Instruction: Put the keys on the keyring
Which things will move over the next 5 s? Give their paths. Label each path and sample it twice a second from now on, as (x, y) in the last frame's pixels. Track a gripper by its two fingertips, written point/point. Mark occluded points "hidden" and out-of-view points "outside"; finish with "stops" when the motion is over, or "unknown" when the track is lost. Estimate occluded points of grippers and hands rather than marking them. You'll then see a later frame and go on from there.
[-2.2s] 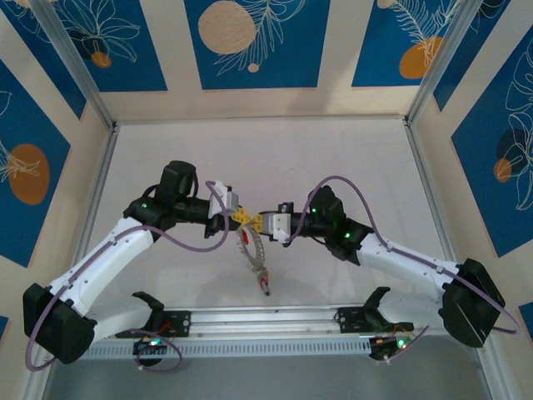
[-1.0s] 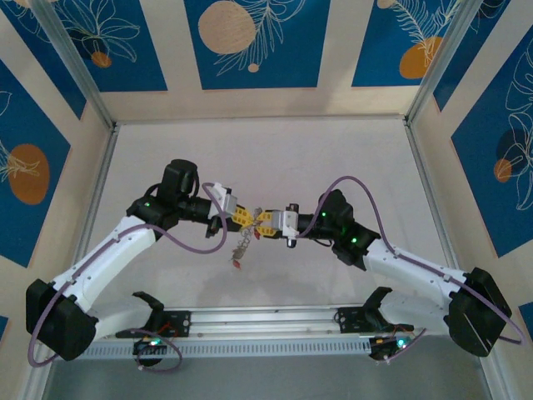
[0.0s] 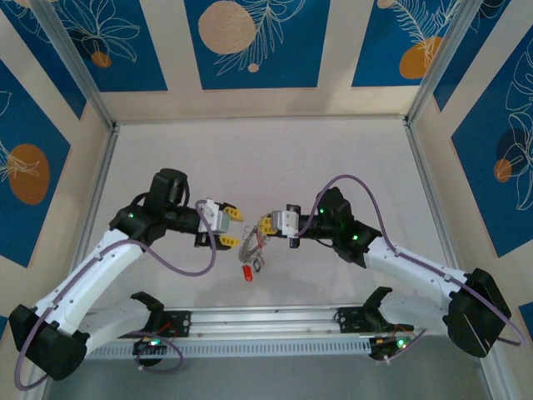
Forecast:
large metal keyring with tagged keys: (253, 242) (252, 244) (249, 242) (249, 241) (251, 241) (255, 243) (262, 242) (260, 248) (263, 250) stops
robot's left gripper: (243, 222)/(240, 241) (252, 220)/(250, 232) (257, 224)/(255, 231) (255, 225)/(255, 225) (258, 224)/(258, 224) (264, 222)/(264, 222) (265, 223)/(265, 223) (264, 227)/(264, 227) (264, 228)/(264, 228) stops
robot's right gripper: (260, 226)/(260, 225) (258, 226)/(258, 225) (258, 226)/(258, 225) (258, 227)/(258, 224) (262, 229)/(263, 222) (263, 224)/(263, 219) (268, 227)/(269, 217) (273, 242)/(276, 228) (270, 247)/(273, 233) (275, 242)/(278, 226) (269, 243)/(270, 237)

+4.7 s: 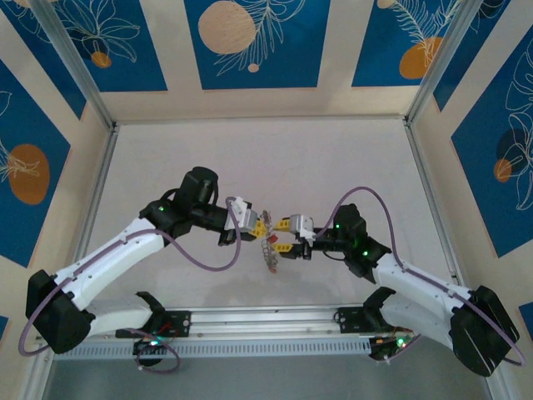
large metal keyring with tagged keys: (269, 242) (261, 252) (269, 257) (268, 258) (266, 259) (263, 255) (261, 251) (263, 237) (241, 207) (225, 205) (239, 223)
robot's left gripper: (265, 232)/(265, 232) (265, 233)/(265, 233) (264, 235)/(264, 235) (263, 236)/(263, 236) (263, 236)/(263, 236) (260, 238)/(260, 238) (260, 234)/(260, 234) (242, 205)/(248, 221) (162, 196)/(193, 194) (148, 209)/(179, 201) (149, 212)/(180, 204)
robot's right gripper: (272, 244)/(274, 229) (268, 240)/(268, 237) (268, 244)/(268, 235) (266, 243)/(266, 238) (262, 243)/(262, 239) (268, 237)/(268, 236) (263, 228)/(263, 227) (269, 216)/(269, 215) (248, 183)/(248, 182) (221, 180)/(221, 179) (260, 223)/(259, 222)

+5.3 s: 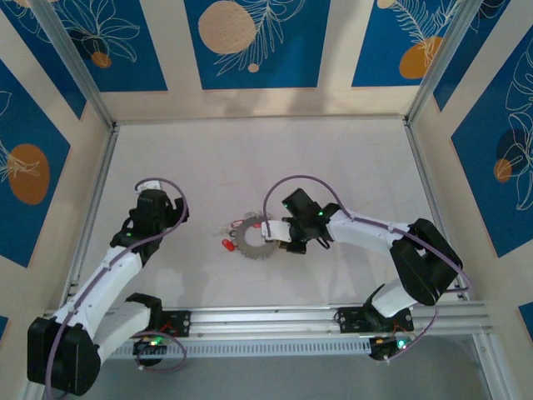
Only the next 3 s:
robot's left gripper: (147, 210)/(178, 202) (143, 203)/(175, 197) (150, 197)/(181, 199) (156, 193)/(186, 196) (160, 192)/(189, 195) stops
robot's right gripper: (280, 242)/(280, 241) (302, 251)/(302, 247) (305, 251)/(306, 240) (313, 210)/(339, 190) (339, 195)/(366, 191) (338, 184)/(364, 183) (339, 185)/(366, 185)

